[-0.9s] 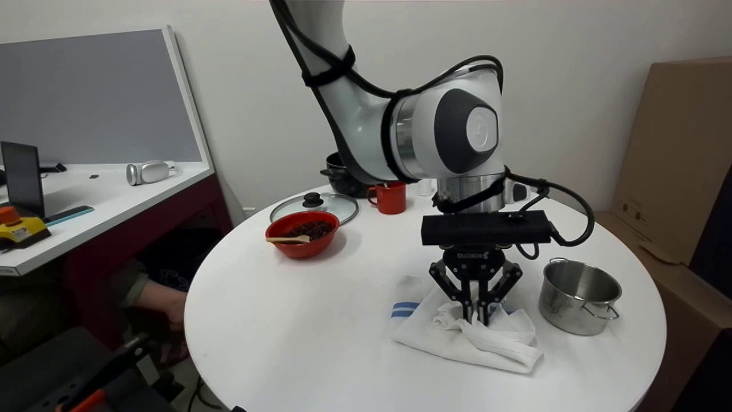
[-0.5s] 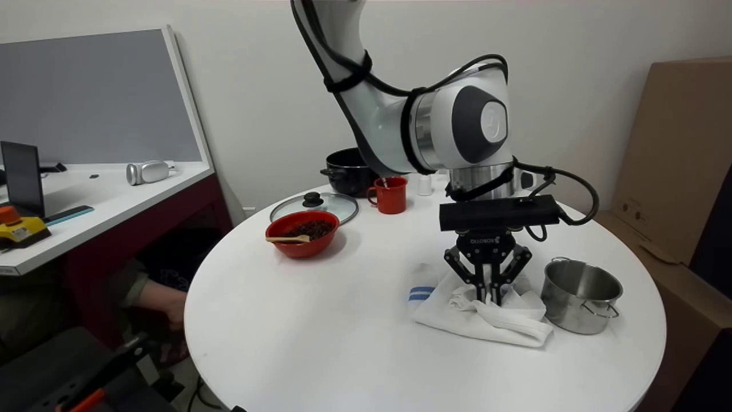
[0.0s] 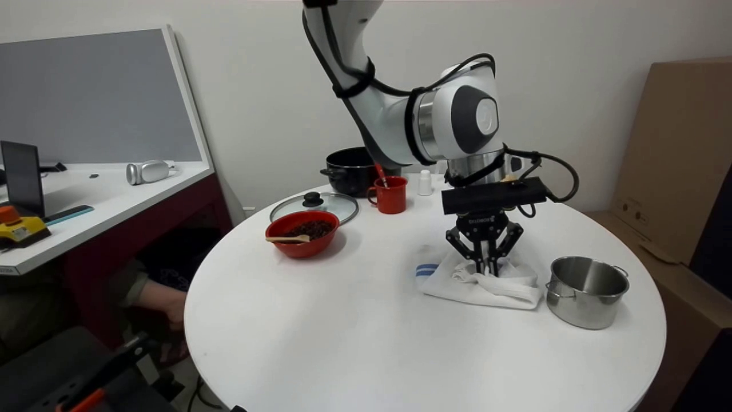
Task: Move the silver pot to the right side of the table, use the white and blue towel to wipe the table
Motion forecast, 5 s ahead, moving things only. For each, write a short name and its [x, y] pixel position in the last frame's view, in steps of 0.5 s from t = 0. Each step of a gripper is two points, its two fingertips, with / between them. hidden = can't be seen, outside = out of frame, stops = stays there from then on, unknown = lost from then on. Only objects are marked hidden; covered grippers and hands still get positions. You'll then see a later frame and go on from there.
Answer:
white towel with blue stripes: [478, 280] [458, 257] [427, 240] [419, 239] [397, 244] [373, 252] [362, 266] [352, 287] [369, 314] [396, 347] [435, 375]
gripper: [491, 280]/[486, 280] [470, 256]/[465, 257] [436, 239]/[431, 240] [429, 238]/[425, 239] [410, 239]/[406, 241] [384, 248]/[380, 250] [377, 259]/[372, 261] [357, 282]/[352, 284] [343, 299]/[338, 301] [417, 339]/[411, 341] [461, 369]/[443, 370]

